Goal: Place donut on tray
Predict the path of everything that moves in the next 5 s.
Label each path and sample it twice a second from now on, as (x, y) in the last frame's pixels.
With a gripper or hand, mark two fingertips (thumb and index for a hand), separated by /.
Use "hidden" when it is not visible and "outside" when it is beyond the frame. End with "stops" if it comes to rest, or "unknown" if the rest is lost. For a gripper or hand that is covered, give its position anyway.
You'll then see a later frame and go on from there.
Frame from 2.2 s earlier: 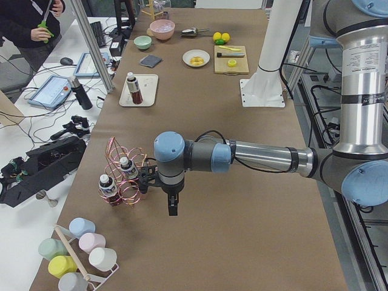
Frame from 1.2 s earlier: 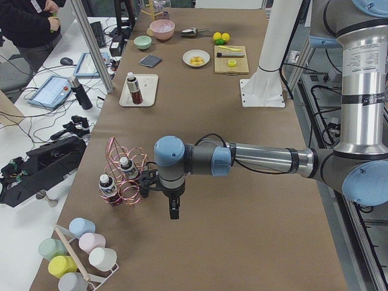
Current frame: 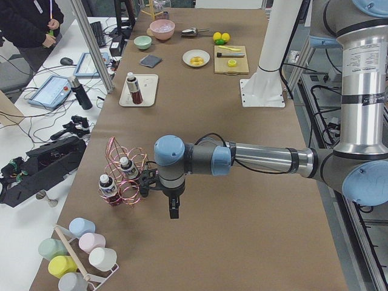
right gripper: outside outside outside outside outside outside outside outside (188, 25)/(189, 23) (191, 36)/(191, 34) (193, 48)/(194, 46)
hand on the left: (53, 37)/(56, 41) (49, 43)/(53, 48) (33, 49)/(36, 54) (11, 54)/(15, 58) outside outside outside (19, 57)/(23, 63) (13, 56)/(18, 61) stops
hand on the right: (51, 22)/(48, 26) (51, 24)/(48, 29) (44, 28)/(41, 33) (34, 33)/(30, 37) (34, 44)/(31, 48) (36, 55)/(35, 60) (30, 60)/(30, 65) (7, 47)/(5, 52) outside outside outside

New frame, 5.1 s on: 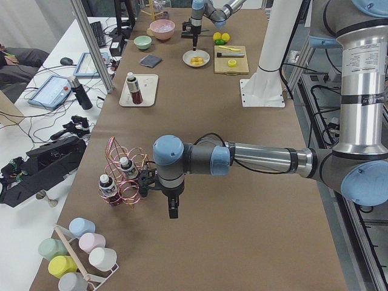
white plate: (196, 58) (195, 59) (195, 59) (194, 60) (187, 57) (179, 55) (158, 63) (148, 69) (142, 73) (139, 77) (141, 82)
yellow donut: (196, 61) (196, 61) (195, 62) (193, 63) (186, 60) (178, 57) (156, 67) (145, 72) (140, 77) (137, 81) (139, 85)
right gripper: (194, 51)/(195, 49) (194, 51)/(195, 49) (195, 52)/(195, 50) (194, 52)/(195, 50) (188, 50)/(189, 48) (182, 48)/(183, 47) (162, 55)/(164, 53) (153, 60)/(155, 59) (148, 64)/(149, 63) (144, 68)/(147, 66) (143, 68)/(149, 65)
hand on the left: (13, 56)/(18, 61) (12, 56)/(16, 61) (11, 56)/(15, 60) (11, 56)/(15, 61) (19, 61)/(22, 65) (26, 66)/(30, 69) outside outside outside outside outside
hand on the right: outside outside outside outside outside (23, 51)/(21, 55) (42, 51)/(41, 55) outside outside outside outside

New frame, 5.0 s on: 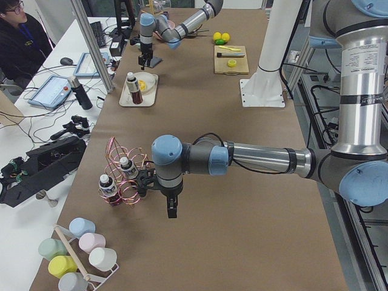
right gripper: (142, 69)/(149, 66) (147, 56)/(153, 52) (159, 43)/(164, 39) (171, 30)/(174, 27) (183, 19)/(184, 17) outside outside outside outside outside outside

